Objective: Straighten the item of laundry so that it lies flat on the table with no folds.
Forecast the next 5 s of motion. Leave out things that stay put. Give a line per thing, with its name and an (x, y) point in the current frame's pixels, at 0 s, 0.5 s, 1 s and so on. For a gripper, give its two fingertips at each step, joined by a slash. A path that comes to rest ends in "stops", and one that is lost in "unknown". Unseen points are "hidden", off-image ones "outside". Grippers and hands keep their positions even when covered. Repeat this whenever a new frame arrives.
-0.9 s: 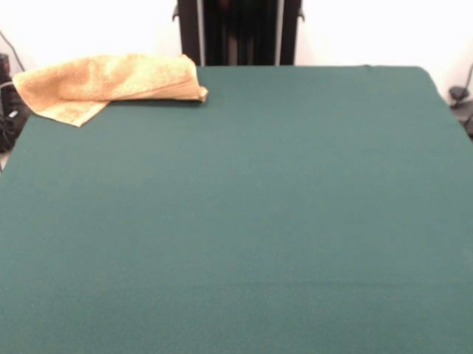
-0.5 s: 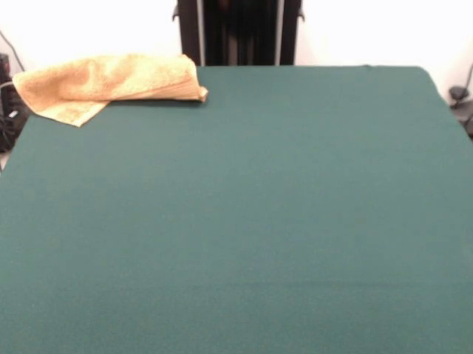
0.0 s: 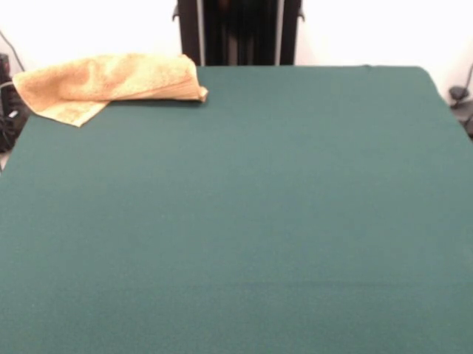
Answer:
gripper: outside (29, 37)/(8, 32) (47, 66)/(24, 63) (72, 86)/(50, 83) (101, 111)/(80, 110) (113, 126)/(92, 125) (112, 128)/(90, 125) (96, 126)/(96, 126) (98, 127)/(97, 127) (102, 126)/(102, 126) (102, 123)/(102, 123)

